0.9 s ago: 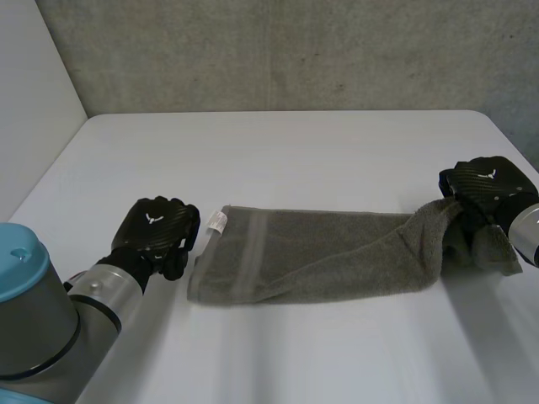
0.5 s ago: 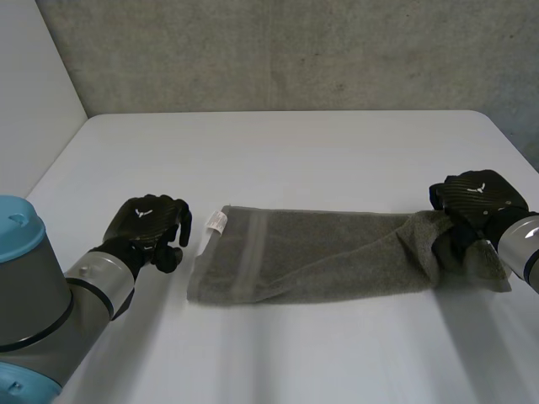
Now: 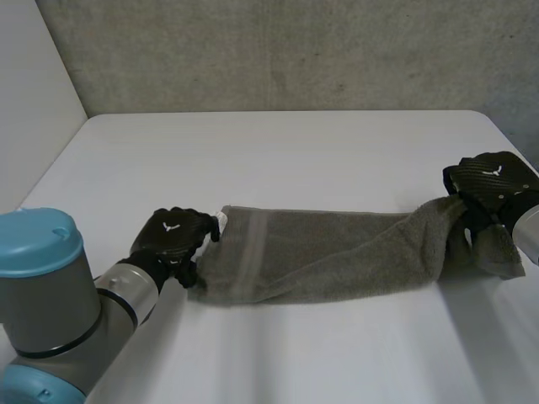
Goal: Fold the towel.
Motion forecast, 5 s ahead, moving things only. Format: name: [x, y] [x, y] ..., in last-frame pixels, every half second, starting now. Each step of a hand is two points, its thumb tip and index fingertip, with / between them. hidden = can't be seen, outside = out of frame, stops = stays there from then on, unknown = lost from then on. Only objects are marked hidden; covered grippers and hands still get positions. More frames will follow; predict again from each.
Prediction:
grey towel: [349, 252] [358, 252] [337, 205] [282, 116] [284, 218] [286, 264] [287, 273] [291, 273] [292, 280] [293, 288] [297, 289]
left robot hand: [190, 283]/[215, 239] [214, 294]/[231, 263] [158, 179]/[170, 152] [134, 98]/[141, 76] [145, 234]/[150, 206] [144, 279]/[166, 220] [152, 272]/[182, 201] [170, 254]/[193, 197] [172, 253]/[195, 198] [174, 252]/[196, 199] [177, 265]/[200, 213]
right robot hand: [469, 226]/[451, 195] [472, 230]/[456, 200] [484, 170]/[466, 141] [432, 84]/[412, 49] [403, 234]/[372, 205] [414, 281]/[377, 239] [428, 259]/[400, 213] [431, 228]/[418, 194] [428, 250]/[407, 209] [424, 271]/[396, 225] [415, 248]/[391, 238]

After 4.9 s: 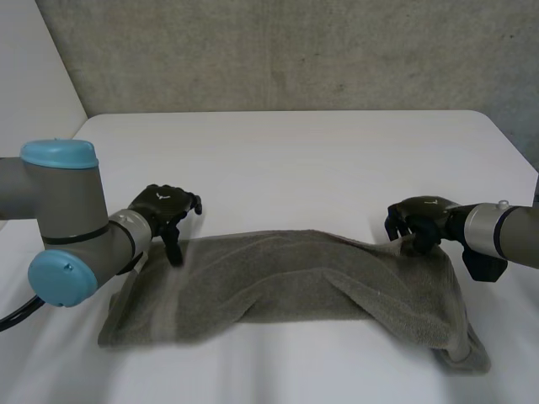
grey towel: [296, 290] [298, 289] [310, 270] [312, 243] [306, 220] [294, 201] [285, 187] [282, 179] [291, 205] [297, 227] [295, 226]
left robot hand: [177, 264]/[200, 213] [179, 267]/[201, 215] [181, 272]/[202, 221] [172, 210]/[185, 180] [155, 189]/[164, 168] [134, 196]/[141, 175] [118, 200]/[124, 179] [112, 198]/[119, 177] [116, 204]/[125, 180] [126, 210]/[137, 183] [150, 217]/[161, 162]
right robot hand: [415, 249]/[392, 239] [414, 242]/[387, 232] [438, 210]/[397, 190] [460, 173]/[423, 152] [454, 180]/[424, 160] [430, 219]/[409, 197] [427, 231]/[412, 209] [455, 206]/[443, 182] [464, 204]/[440, 178] [465, 205]/[431, 180] [444, 208]/[408, 166]

